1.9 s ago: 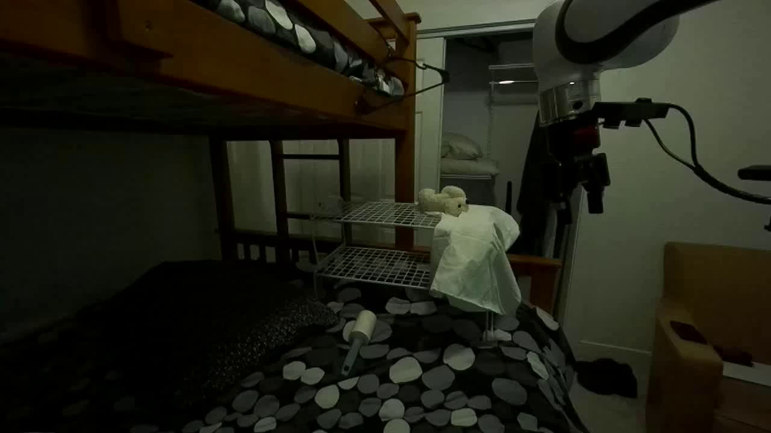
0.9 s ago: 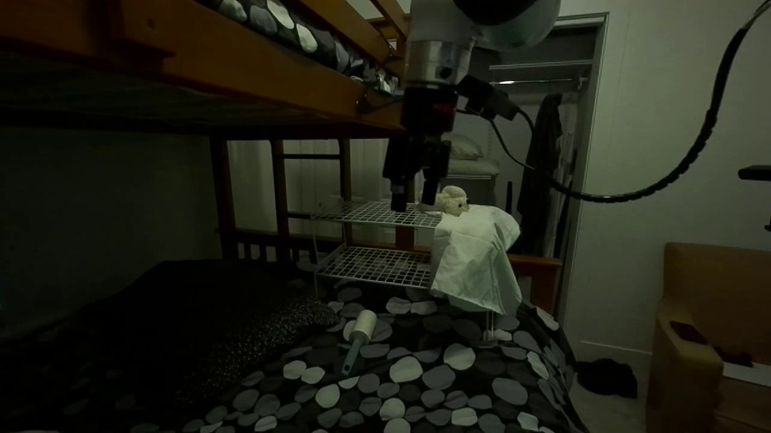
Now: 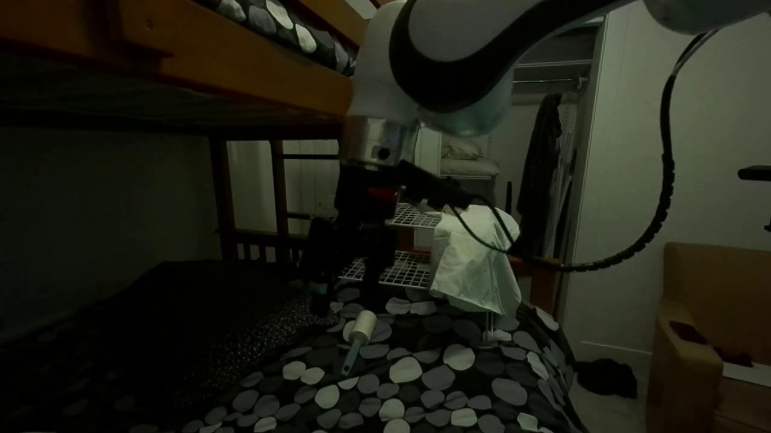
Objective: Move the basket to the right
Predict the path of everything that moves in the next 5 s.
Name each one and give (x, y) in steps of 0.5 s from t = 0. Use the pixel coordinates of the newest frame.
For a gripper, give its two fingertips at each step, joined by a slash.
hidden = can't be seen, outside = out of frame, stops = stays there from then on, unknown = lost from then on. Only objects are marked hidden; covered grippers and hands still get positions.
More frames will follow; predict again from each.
gripper: (366, 298)/(322, 312) (311, 395)/outside (267, 381)/(191, 408) (142, 370)/(34, 364) (142, 410)/(24, 424) outside outside outside outside outside outside

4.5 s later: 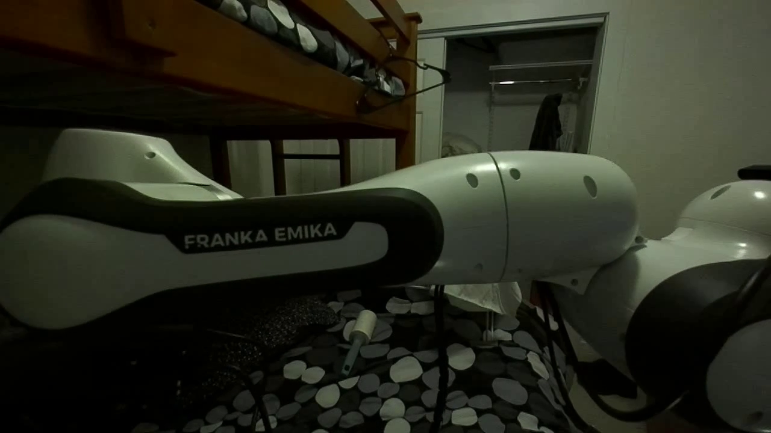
woven wicker basket: hidden hidden hidden hidden (79, 415) (86, 421) (100, 417) (114, 414) (161, 401) (211, 387) hidden
gripper: outside outside outside outside outside outside outside outside outside outside (354, 388)/(352, 379)

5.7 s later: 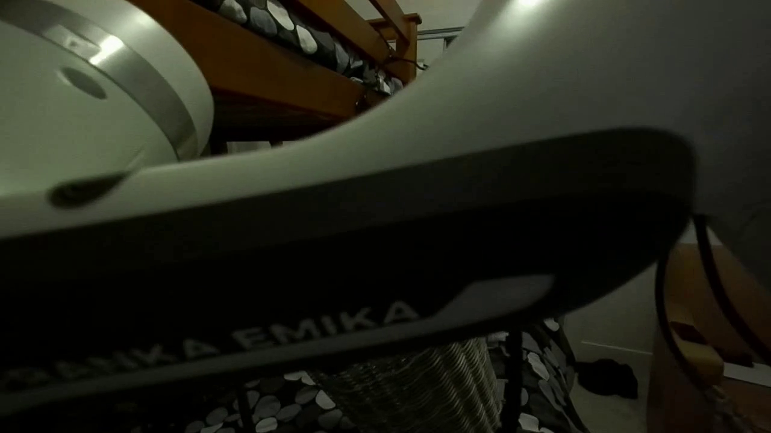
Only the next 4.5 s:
woven wicker basket: (404, 358) (407, 361) (379, 288) (377, 274) (392, 285) (419, 306) (438, 331) (441, 323) (458, 318) (459, 331)
gripper: (402, 323)/(399, 315) (405, 324)/(402, 317) (390, 282)/(386, 276) (401, 290)/(397, 284) (407, 255)/(404, 250) (457, 285)/(455, 279) (477, 309)/(475, 303) (485, 318)/(484, 312) (509, 314)/(508, 309) (512, 319)/(503, 293)

